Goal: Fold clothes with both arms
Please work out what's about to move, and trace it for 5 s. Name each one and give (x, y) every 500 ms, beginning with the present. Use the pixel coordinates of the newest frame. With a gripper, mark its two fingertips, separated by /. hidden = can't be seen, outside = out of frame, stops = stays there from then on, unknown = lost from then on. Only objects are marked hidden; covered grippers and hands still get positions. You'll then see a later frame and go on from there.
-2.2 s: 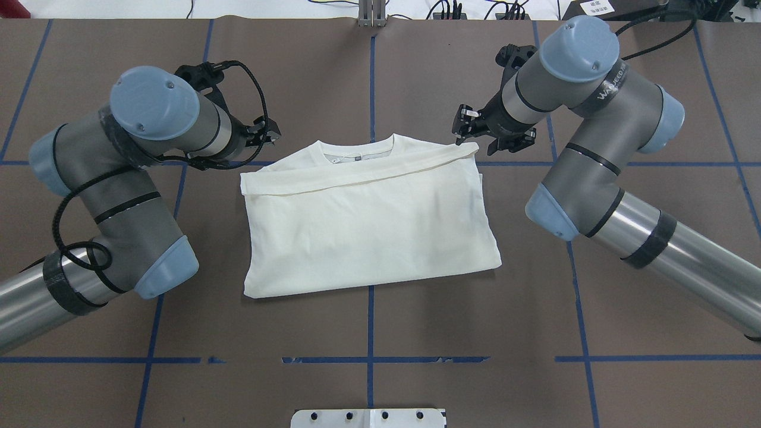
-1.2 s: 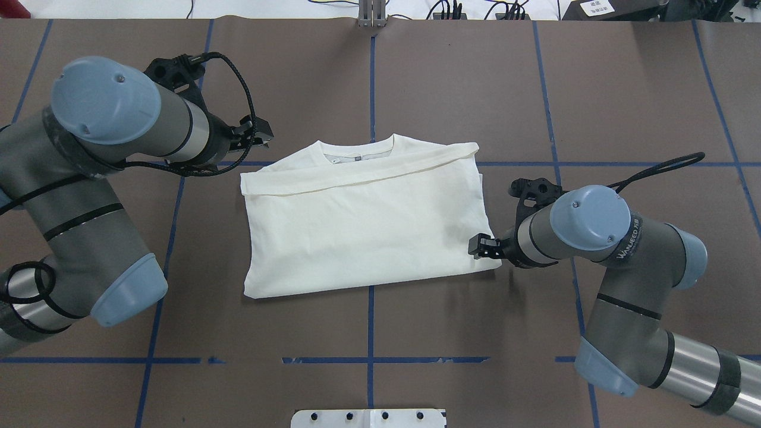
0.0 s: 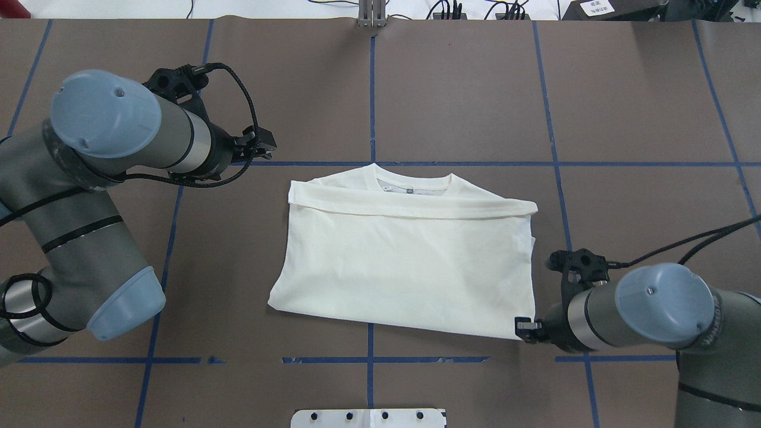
white T-shirt: (408, 254) (435, 291) (435, 291) (435, 291) (435, 291) (435, 291) (435, 291) (422, 286) (400, 276) (357, 235) (351, 216)
robot's left gripper: (220, 173)/(267, 155) (233, 188)/(280, 170) (264, 261)/(310, 243) (276, 303)/(317, 279) (274, 304)/(312, 281) (277, 309)/(311, 288) (290, 315)/(306, 305) (293, 308)/(295, 307) (274, 235)/(276, 234) (275, 138)/(276, 137) (304, 104)/(306, 103)
robot's right gripper: (526, 336)/(527, 337) (538, 407)/(542, 408) (470, 359)/(513, 364) (445, 295)/(492, 306) (445, 284)/(492, 296) (445, 283)/(492, 295) (445, 282)/(492, 294) stops

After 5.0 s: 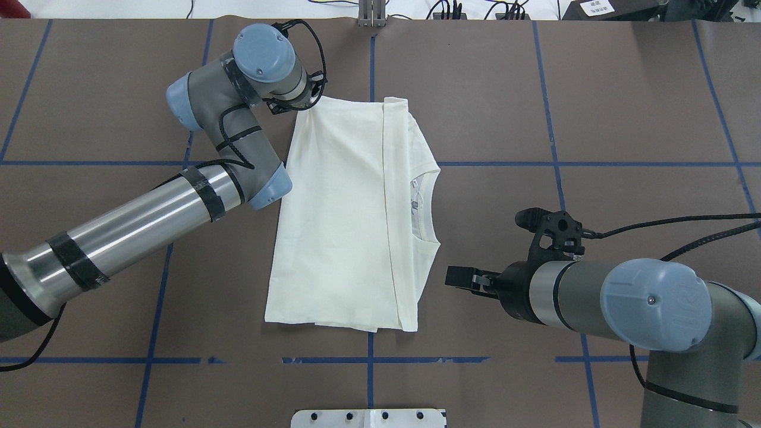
robot's left gripper: (304, 104)/(305, 103) (292, 104)/(293, 103) (274, 98)/(295, 90) (228, 119)/(271, 108) (225, 165)/(272, 156) (232, 177)/(278, 164) (231, 178)/(277, 165) (230, 179)/(276, 167) (233, 184)/(278, 171) (239, 192)/(284, 178) (240, 191)/(285, 178)
robot's right gripper: (449, 279)/(496, 291) (449, 278)/(496, 290) (448, 274)/(494, 285) (417, 264)/(465, 267) (388, 265)/(434, 261) (381, 281)/(426, 274) (392, 291)/(436, 281) (396, 291)/(439, 281) (407, 286)/(450, 274) (421, 282)/(463, 268) (443, 255)/(486, 242)

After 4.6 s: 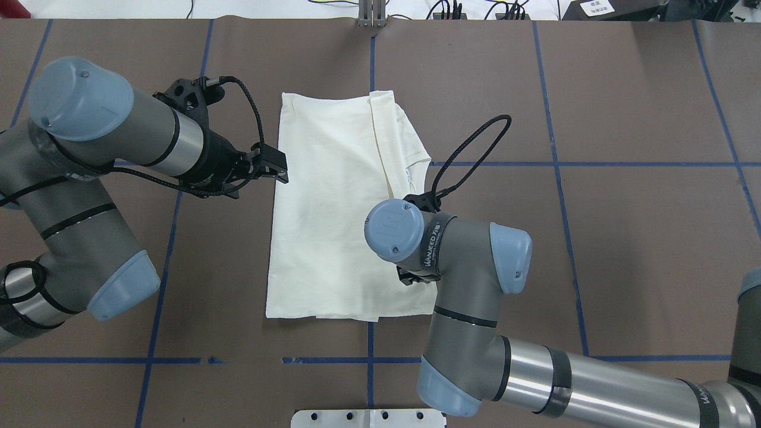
robot's left gripper: (240, 192)/(285, 178) (240, 191)/(285, 178) (240, 192)/(284, 178) (240, 191)/(285, 178) (241, 190)/(285, 177) (242, 190)/(286, 177) (242, 190)/(287, 176) (248, 200)/(292, 184) (259, 248)/(301, 226) (261, 300)/(300, 273) (255, 314)/(292, 286)
robot's right gripper: (427, 279)/(469, 265) (438, 244)/(482, 231) (402, 210)/(445, 197) (402, 179)/(442, 165) (402, 173)/(440, 159) (420, 160)/(458, 145) (431, 140)/(470, 125) (411, 147)/(454, 136) (420, 183)/(467, 182) (419, 205)/(467, 208) (419, 211)/(468, 213)

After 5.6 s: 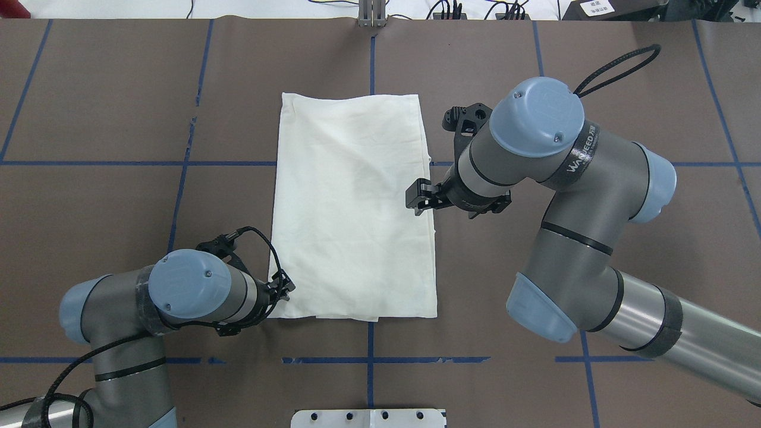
robot's left gripper: (255, 319)/(286, 295) (261, 323)/(287, 304) (270, 318)/(283, 309) (281, 313)/(282, 312) (285, 315)/(286, 314) stops
robot's right gripper: (418, 211)/(467, 214) (420, 210)/(468, 213) (420, 211)/(469, 214) (422, 213)/(471, 215) (406, 252)/(455, 262) (388, 299)/(434, 314) (395, 297)/(438, 312) (398, 293)/(440, 308) (398, 297)/(440, 312) (399, 298)/(440, 313) (403, 300)/(433, 311)

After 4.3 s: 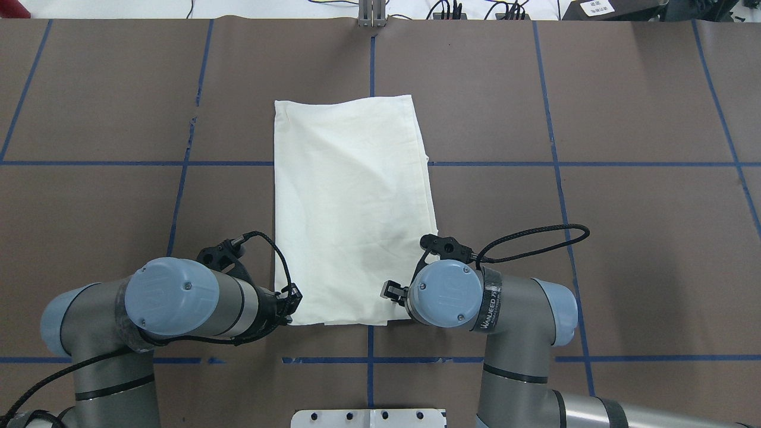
white T-shirt: (354, 212) (354, 212) (354, 212) (353, 213) (352, 224) (351, 236) (350, 247) (351, 221) (346, 200) (341, 187) (341, 187)
robot's left gripper: (286, 318)/(287, 317) (289, 318)/(290, 317) (289, 318)/(290, 317) (291, 318)/(292, 318) (295, 325)/(297, 324) (305, 387)/(306, 386) (296, 342)/(297, 341) (280, 233)/(281, 232) (272, 166)/(273, 166) (242, 144)/(258, 136) (233, 132)/(272, 113)
robot's right gripper: (398, 298)/(441, 313) (403, 300)/(434, 311) (407, 300)/(421, 305) (402, 296)/(403, 297) (413, 306)/(415, 307) (426, 344)/(427, 345) (416, 281)/(417, 281) (389, 195)/(390, 196) (380, 155)/(381, 155) (378, 123)/(403, 133) (378, 99)/(419, 115)

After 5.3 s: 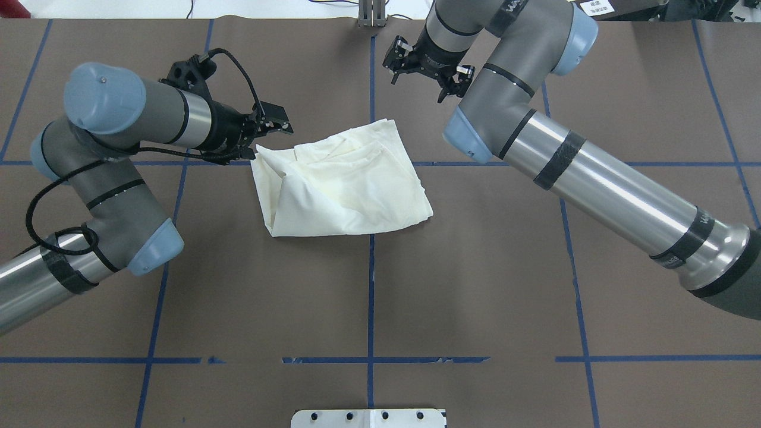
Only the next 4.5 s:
white T-shirt: (341, 187) (343, 187) (345, 187) (349, 194) (350, 201) (344, 208) stops
robot's left gripper: (256, 154)/(290, 131) (282, 185)/(313, 161) (295, 206)/(325, 185) (305, 229)/(336, 209) (319, 268)/(352, 251) (310, 290)/(344, 275) (259, 280)/(295, 268) (158, 186)/(201, 181) outside/(19, 111) outside
robot's right gripper: (396, 82)/(438, 99) (426, 66)/(472, 80) (434, 64)/(480, 77) (439, 63)/(485, 76) (438, 61)/(484, 75) (437, 61)/(483, 74) (455, 71)/(501, 84) (545, 100)/(593, 103) (674, 131)/(722, 125) outside

